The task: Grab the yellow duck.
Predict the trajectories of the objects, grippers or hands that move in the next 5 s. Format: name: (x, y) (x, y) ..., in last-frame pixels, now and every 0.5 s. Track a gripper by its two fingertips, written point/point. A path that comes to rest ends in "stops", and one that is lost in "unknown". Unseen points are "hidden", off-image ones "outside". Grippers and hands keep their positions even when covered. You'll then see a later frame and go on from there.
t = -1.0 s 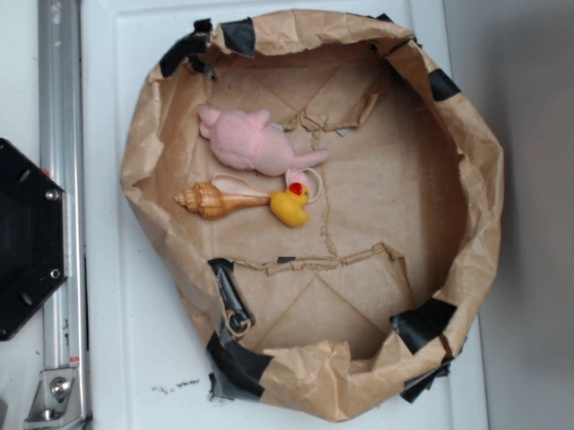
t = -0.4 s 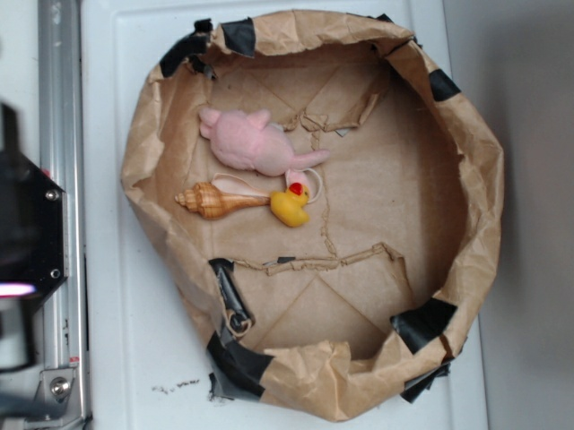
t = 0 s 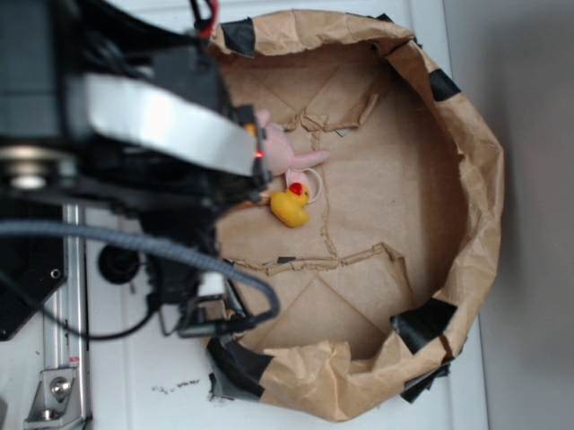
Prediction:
yellow rubber duck: (290, 206) hidden hidden hidden hidden hidden hidden hidden hidden (234, 231) (234, 231)
black robot gripper: (249, 128)/(253, 196) (291, 129)/(290, 193) (292, 140)/(285, 202) (292, 151)/(284, 208) (290, 149)/(284, 204) (289, 146)/(285, 200) (280, 176)/(276, 210) (264, 209)/(258, 241) (255, 209)/(244, 270) (266, 177)/(254, 246) (267, 176)/(258, 241)

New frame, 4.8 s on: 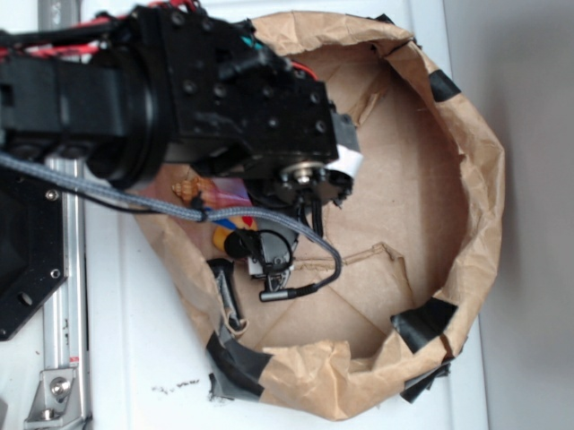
black robot gripper: (268, 167)/(259, 234) (263, 186)/(255, 248) (249, 192)/(246, 253) (233, 190)/(236, 257) (219, 193)/(233, 260) (212, 197)/(241, 257) (209, 196)/(248, 250) (205, 196)/(241, 247) (206, 203)/(233, 244) (209, 216)/(228, 248) (208, 213)/(225, 245)

